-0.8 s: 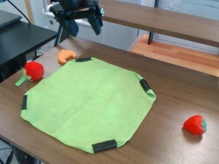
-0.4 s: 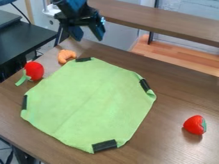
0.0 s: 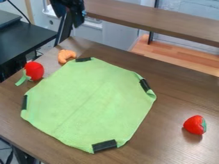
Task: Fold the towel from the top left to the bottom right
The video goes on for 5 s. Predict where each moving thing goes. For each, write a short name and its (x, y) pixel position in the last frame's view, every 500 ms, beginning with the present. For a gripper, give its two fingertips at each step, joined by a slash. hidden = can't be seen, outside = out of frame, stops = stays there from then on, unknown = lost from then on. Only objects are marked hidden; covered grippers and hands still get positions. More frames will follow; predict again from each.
black robot gripper: (60, 17)/(77, 27) (57, 17)/(69, 25) (55, 23)/(63, 31) (58, 37)/(61, 46) (67, 41)/(70, 49) (74, 48)/(77, 56) (80, 53)/(83, 62) (83, 56)/(86, 65) (85, 60)/(87, 66) (86, 63)/(88, 67) (87, 64)/(88, 67)

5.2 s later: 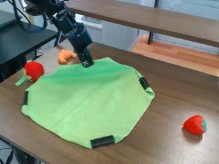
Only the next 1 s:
green towel with black taped corners: (88, 101) (89, 107) (90, 112)
black robot gripper: (88, 64)/(89, 67) (94, 82)/(92, 86) (102, 104)/(98, 109)

